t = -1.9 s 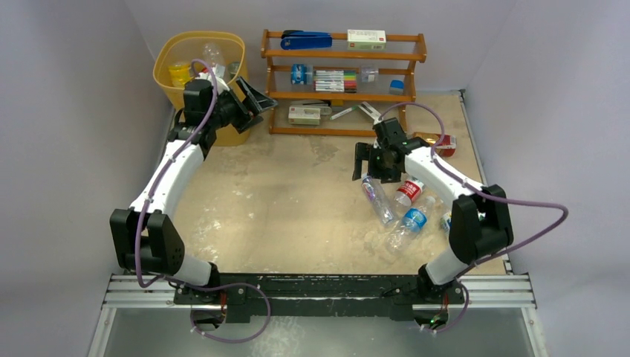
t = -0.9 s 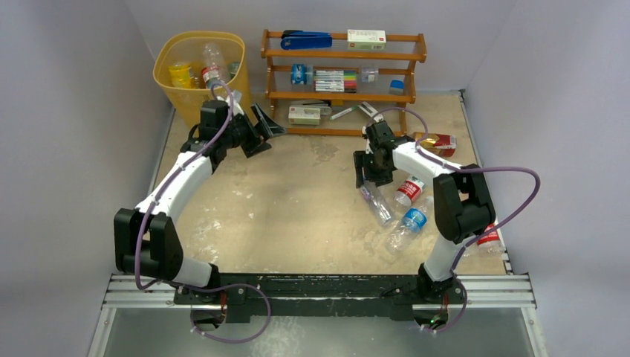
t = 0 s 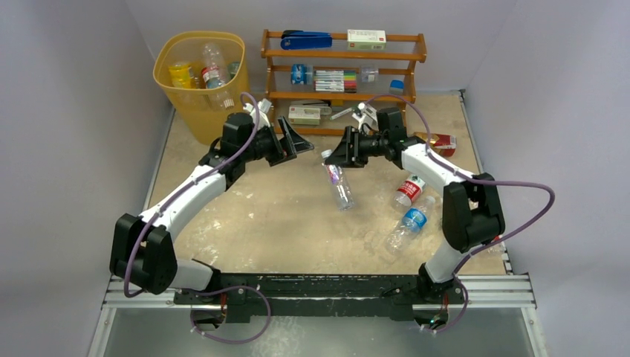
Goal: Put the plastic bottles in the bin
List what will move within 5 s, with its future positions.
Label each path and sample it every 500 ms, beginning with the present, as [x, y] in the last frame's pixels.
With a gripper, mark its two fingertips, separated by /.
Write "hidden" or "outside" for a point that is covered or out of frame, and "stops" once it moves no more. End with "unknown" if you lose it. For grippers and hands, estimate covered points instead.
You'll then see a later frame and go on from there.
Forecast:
clear bottle with white cap and purple print: [338, 181] [335, 172] [335, 167] [337, 168] [336, 167] [331, 160] [308, 138] [266, 93] [218, 44] [202, 54] [195, 64]
robot's left gripper: [296, 155]/[313, 146] [308, 167]/[327, 167] [312, 170]/[333, 172] [323, 169]/[344, 172] [329, 172]/[349, 174] [332, 170]/[345, 172] [307, 152]/[320, 151] [267, 98]/[281, 95] [216, 43]/[226, 33] [174, 50]/[185, 35] [170, 63]/[186, 46]
robot's right gripper: [327, 162]/[335, 165] [328, 147]/[332, 152] [327, 145]/[330, 151] [327, 144]/[329, 150] [328, 145]/[329, 151] [328, 145]/[331, 154] [341, 140]/[349, 150] [347, 152]/[356, 163] [348, 156]/[357, 166] stops

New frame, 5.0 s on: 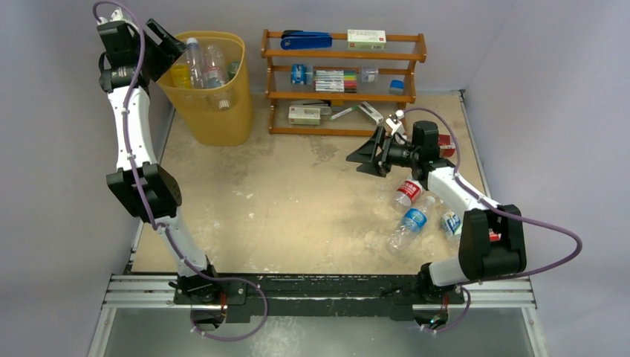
clear bottle with blue label: [411, 225] [411, 225] [411, 225] [411, 225] [411, 225] [411, 225] [411, 225] [411, 224] [403, 206] [351, 163] [301, 148]
robot's left gripper: [170, 63]/[187, 46] [200, 47]/[219, 33] [261, 105]/[281, 97] [322, 162]/[342, 166] [370, 209]/[388, 223] [388, 223]/[406, 240] [389, 232]/[406, 251] [388, 232]/[400, 247] [376, 220]/[389, 236] [327, 177]/[343, 187] [289, 143]/[308, 149]
robot's right gripper: [347, 158]/[356, 168] [348, 155]/[358, 165] [371, 126]/[389, 137] [397, 101]/[419, 111] [396, 104]/[418, 114] [395, 108]/[417, 118] [392, 113]/[414, 123] stops

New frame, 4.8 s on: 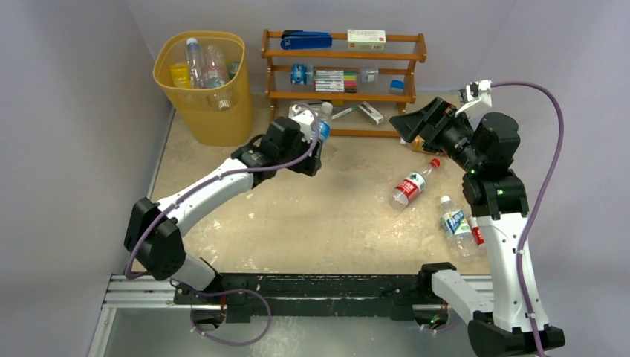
clear bottle with blue label: [319, 136] [263, 171] [214, 199] [178, 218] [154, 223] [134, 225] stops
robot's left gripper: [302, 158]/[320, 165] [245, 104]/[267, 105] [212, 79]/[232, 72] [195, 96]/[220, 84] [183, 173]/[210, 156] [148, 194]/[172, 172] [134, 207]/[158, 183] [127, 185]/[155, 166] [126, 199]/[157, 187] [122, 203]/[153, 195] [124, 207]/[152, 201]
robot's right gripper: [393, 117]/[415, 125] [391, 119]/[413, 126] [388, 124]/[409, 131] [359, 137]/[375, 141] [344, 152]/[359, 152] [345, 162]/[359, 161] [344, 169]/[357, 167] [345, 179]/[356, 175] [346, 184]/[356, 177] stops

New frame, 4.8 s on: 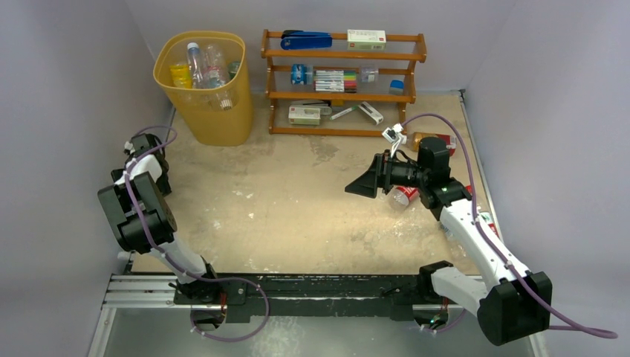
clear bottle with blue label: [131, 226] [131, 226] [132, 226] [132, 225] [133, 225] [134, 224] hidden [153, 174] [177, 150] [186, 146] [184, 146]
robot's left gripper: [123, 207]/[153, 201] [126, 208]/[153, 203] [127, 209]/[151, 205] [128, 208]/[145, 205] [123, 210]/[148, 206] [129, 211]/[144, 209] [125, 191]/[138, 188] [143, 165]/[155, 159] [150, 120]/[162, 110] [157, 147]/[178, 131] [157, 167]/[177, 151]

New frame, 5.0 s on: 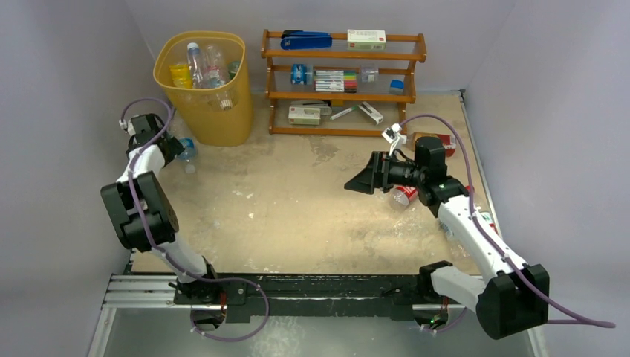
clear bottle with blue label: [185, 146] [186, 146] [183, 149] [176, 150] [169, 127] [165, 40] [202, 38] [217, 58] stops
robot's left gripper: [157, 169]/[176, 153] [160, 164]/[178, 151] [157, 154]/[173, 139] [173, 157]/[181, 147] [165, 128]/[172, 119] [162, 40]/[165, 30] [203, 39]/[208, 29] [182, 57]/[199, 42] [186, 46]/[206, 32] [267, 97]/[285, 89] [356, 151]/[375, 153]
robot's right gripper: [345, 184]/[357, 182] [344, 183]/[356, 182] [343, 182]/[355, 181] [341, 182]/[354, 182] [339, 180]/[353, 180] [339, 179]/[354, 179] [335, 179]/[350, 180] [333, 180]/[349, 181] [335, 164]/[354, 165] [371, 136]/[397, 143] [395, 124]/[422, 137]

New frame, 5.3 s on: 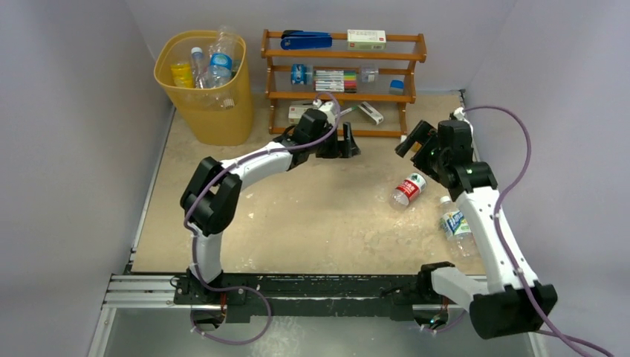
clear bottle with red label and red cap: [412, 184] [412, 184] [412, 184] [408, 181] [404, 163] [373, 147] [363, 146] [357, 143] [327, 120] [262, 69] [210, 46]
robot's left gripper: [339, 152]/[360, 153] [313, 151]/[335, 149] [311, 151]/[332, 148] [327, 152]/[343, 147] [345, 161]/[358, 158] [349, 162]/[363, 160] [350, 161]/[365, 160] [354, 159]/[364, 158] [327, 140]/[338, 138] [273, 80]/[285, 76] [194, 59]/[205, 50]
robot's right gripper: [397, 148]/[422, 165] [407, 160]/[429, 178] [407, 167]/[428, 184] [405, 173]/[416, 182] [398, 157]/[409, 164] [368, 140]/[379, 145] [355, 142]/[366, 147] [350, 140]/[364, 145] [350, 133]/[369, 140] [354, 131]/[374, 137] [353, 138]/[372, 144]

